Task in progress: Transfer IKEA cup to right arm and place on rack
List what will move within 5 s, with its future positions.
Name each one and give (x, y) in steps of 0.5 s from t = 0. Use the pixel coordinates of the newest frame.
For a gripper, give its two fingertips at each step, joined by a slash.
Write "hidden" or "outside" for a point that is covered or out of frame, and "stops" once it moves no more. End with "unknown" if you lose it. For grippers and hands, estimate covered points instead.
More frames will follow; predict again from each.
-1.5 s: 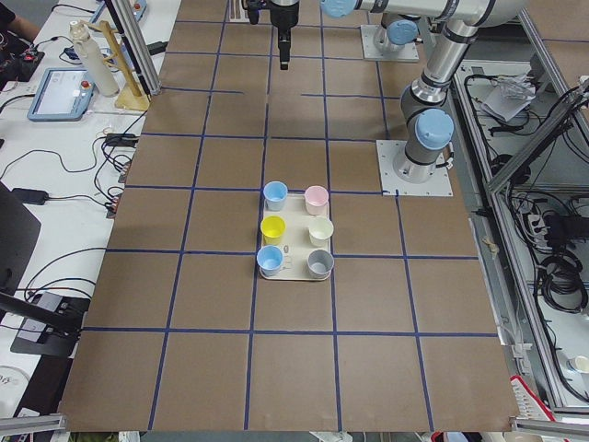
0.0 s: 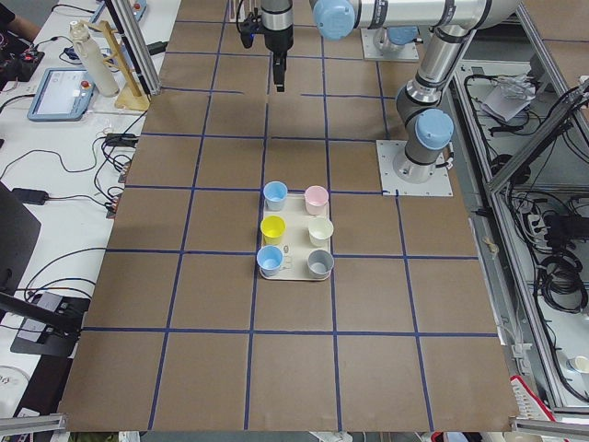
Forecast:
light blue plastic cup: (275, 195) (275, 195) (275, 195) (275, 195) (275, 195) (275, 195) (275, 196) (274, 192) (273, 177) (274, 119) (274, 88)
robot's left gripper: (282, 89)/(283, 69) (266, 147)/(273, 124) (259, 199)/(271, 177) (259, 213)/(272, 191) (262, 215)/(274, 193) (262, 216)/(274, 195) (267, 211)/(272, 202) (270, 205)/(270, 204) (267, 192)/(267, 192) (269, 139)/(270, 138) (279, 69)/(280, 69)

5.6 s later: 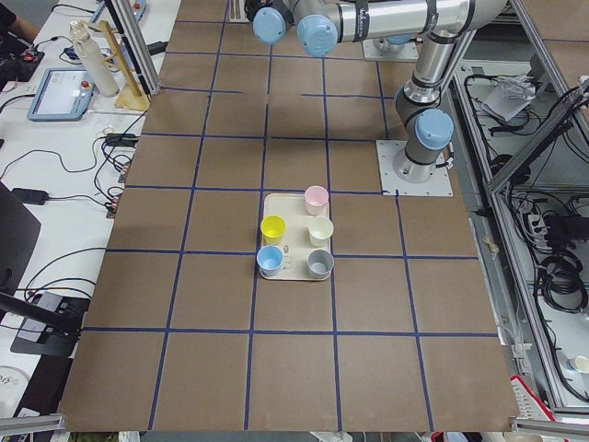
robot's left gripper: (291, 10)/(291, 10) outside outside outside outside outside outside (286, 3)/outside (281, 24)/outside (271, 72)/(274, 45) (268, 85)/(274, 64)

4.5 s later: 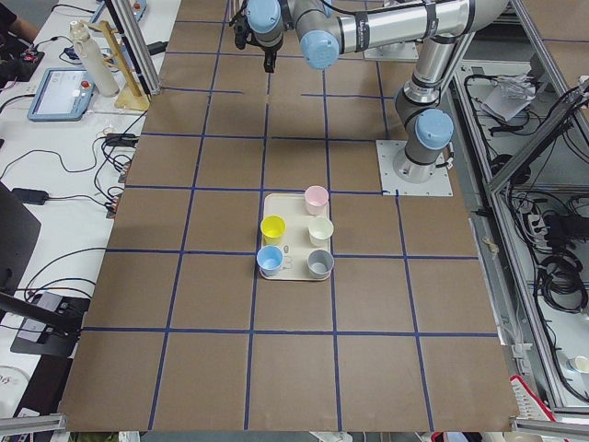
robot's left gripper: (271, 71)/(274, 43) (268, 85)/(274, 64) (267, 81)/(273, 63) (268, 81)/(273, 64) (268, 78)/(272, 61) (266, 66)/(271, 48) (269, 61)/(275, 44) (270, 65)/(273, 46) (272, 66)/(274, 47) stops

